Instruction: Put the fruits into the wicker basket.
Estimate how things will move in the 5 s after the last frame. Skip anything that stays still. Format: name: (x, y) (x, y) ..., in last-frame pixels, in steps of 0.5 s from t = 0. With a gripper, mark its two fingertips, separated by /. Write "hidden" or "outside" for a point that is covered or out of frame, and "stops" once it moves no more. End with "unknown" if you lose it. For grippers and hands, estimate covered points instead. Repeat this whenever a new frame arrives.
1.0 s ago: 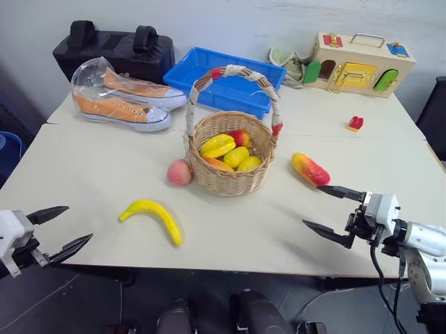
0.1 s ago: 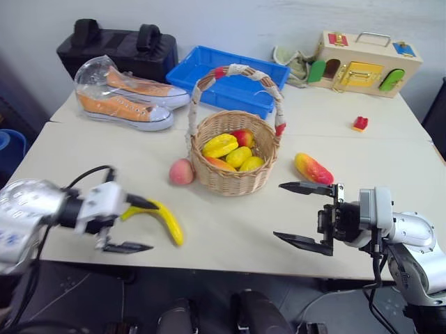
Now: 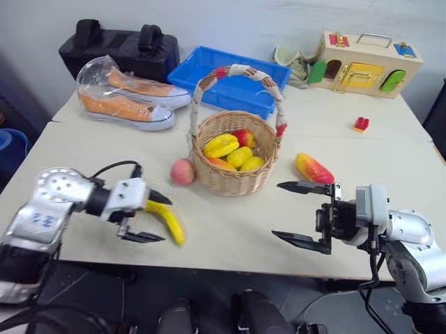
yellow banana: (158, 214) (144, 225) (183, 147) (224, 136) (240, 137) (241, 146) stops
pink peach: (183, 172) (184, 171) (190, 170) (188, 170) (187, 170) (187, 170) (188, 170) (188, 170) (190, 169) (220, 143) (234, 128)
left gripper: (173, 203)/(166, 239) (160, 219)/(156, 230) (194, 144)/(197, 148) (229, 130)/(234, 134) (237, 122)/(247, 134) (184, 138)/(202, 160) (64, 186)/(86, 205) (172, 163)/(184, 182) (187, 158)/(197, 171) (218, 131)/(227, 149) (225, 121)/(234, 142)
right gripper: (276, 184)/(271, 231) (290, 189)/(280, 229) (323, 173)/(301, 203) (322, 175)/(298, 203) (319, 173)/(293, 201) (311, 171)/(287, 201) (304, 175)/(284, 208) (294, 167)/(276, 202) (297, 182)/(279, 214) (301, 181)/(281, 213) (311, 183)/(289, 213)

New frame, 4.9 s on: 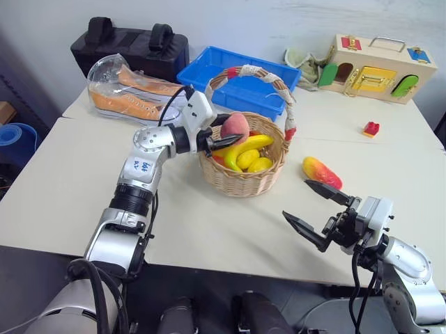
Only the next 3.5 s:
pink peach: (235, 128) (230, 129) (226, 130) (220, 129) (221, 127) (219, 127) stops
red-yellow mango: (322, 174) (323, 175) (323, 176) (318, 173) (329, 172) (291, 162) (252, 153) (240, 149)
left gripper: (234, 115)/(244, 136) (187, 144)/(196, 169) (136, 169)/(146, 198) (171, 179)/(178, 211) (176, 183)/(185, 216) (171, 174)/(184, 205) (166, 165)/(182, 194) (161, 161)/(178, 189)
right gripper: (304, 180)/(282, 211) (342, 196)/(315, 221) (382, 213)/(349, 232) (325, 147)/(305, 166) (328, 161)/(311, 175) (292, 139)/(273, 161) (256, 118)/(234, 147) (246, 109)/(226, 141)

